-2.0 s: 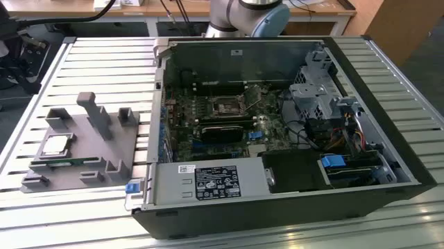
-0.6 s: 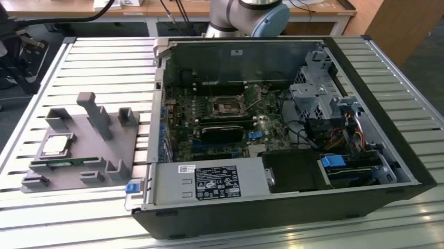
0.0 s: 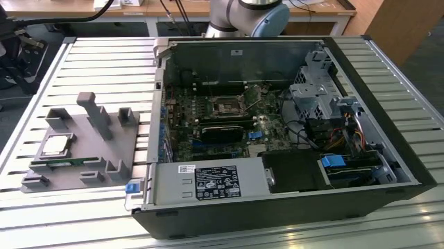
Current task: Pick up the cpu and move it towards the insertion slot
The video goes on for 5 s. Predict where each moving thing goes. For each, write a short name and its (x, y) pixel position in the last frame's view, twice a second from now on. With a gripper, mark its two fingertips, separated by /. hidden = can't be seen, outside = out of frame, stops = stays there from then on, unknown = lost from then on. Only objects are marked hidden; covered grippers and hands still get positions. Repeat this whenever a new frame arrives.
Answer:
gripper: (32, 90)/(32, 90) (32, 90)/(31, 90) (31, 90)/(31, 90) (30, 90)/(30, 90) (29, 90)/(29, 90) (28, 91)/(28, 91) (26, 93)/(26, 93) (24, 94)/(24, 94) (22, 95)/(22, 95) (20, 96)/(20, 96) (19, 97)/(19, 97)

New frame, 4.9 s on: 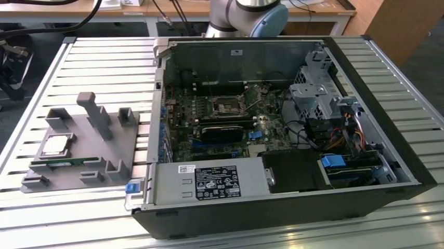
gripper: (19, 96)/(19, 96) (19, 97)/(19, 97) (20, 99)/(19, 99) (20, 100)/(20, 100) (20, 101)/(20, 101) (21, 101)/(20, 101) (20, 102)/(20, 102) (20, 102)/(20, 102) stops

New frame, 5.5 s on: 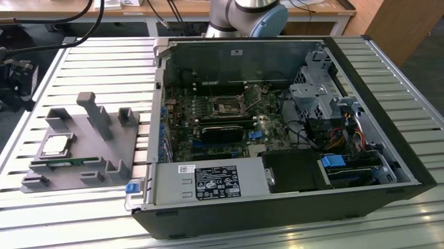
gripper: (29, 108)/(18, 108) (36, 109)/(14, 110) (41, 110)/(9, 112) (45, 109)/(4, 112) (46, 110)/(5, 113) (48, 112)/(7, 114) (49, 114)/(9, 116) (51, 116)/(11, 119) (52, 117)/(12, 120) stops

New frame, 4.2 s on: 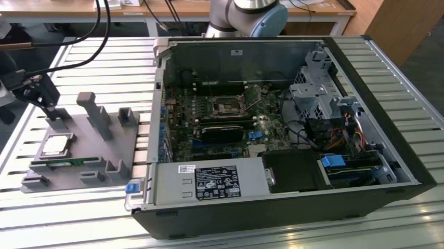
gripper: (52, 117)/(12, 120) (53, 118)/(13, 121) (53, 119)/(14, 122) (54, 119)/(15, 122) (54, 120)/(15, 123) (55, 120)/(16, 124) (55, 121)/(17, 124) (56, 122)/(17, 125) stops

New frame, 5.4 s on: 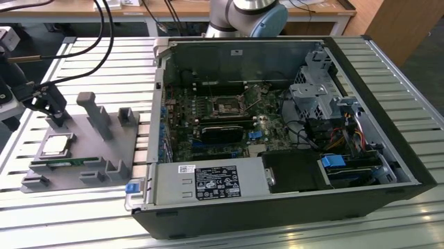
gripper: (58, 124)/(19, 127) (59, 124)/(18, 127) (60, 124)/(19, 128) (60, 125)/(19, 128) (61, 125)/(20, 129) (61, 126)/(20, 129) (62, 127)/(21, 130) (62, 127)/(22, 131) (63, 129)/(23, 132) (64, 130)/(24, 134) (65, 132)/(25, 135)

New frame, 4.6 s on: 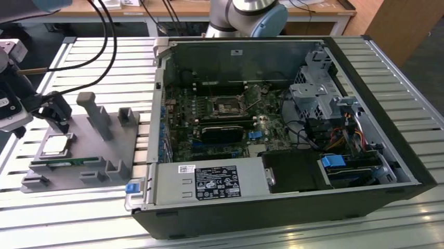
gripper: (64, 130)/(24, 134) (65, 132)/(26, 136) (67, 135)/(28, 138) (69, 137)/(31, 141) (69, 140)/(35, 144) (70, 142)/(37, 145) (68, 142)/(39, 145) (69, 143)/(40, 145) (69, 143)/(40, 146) stops

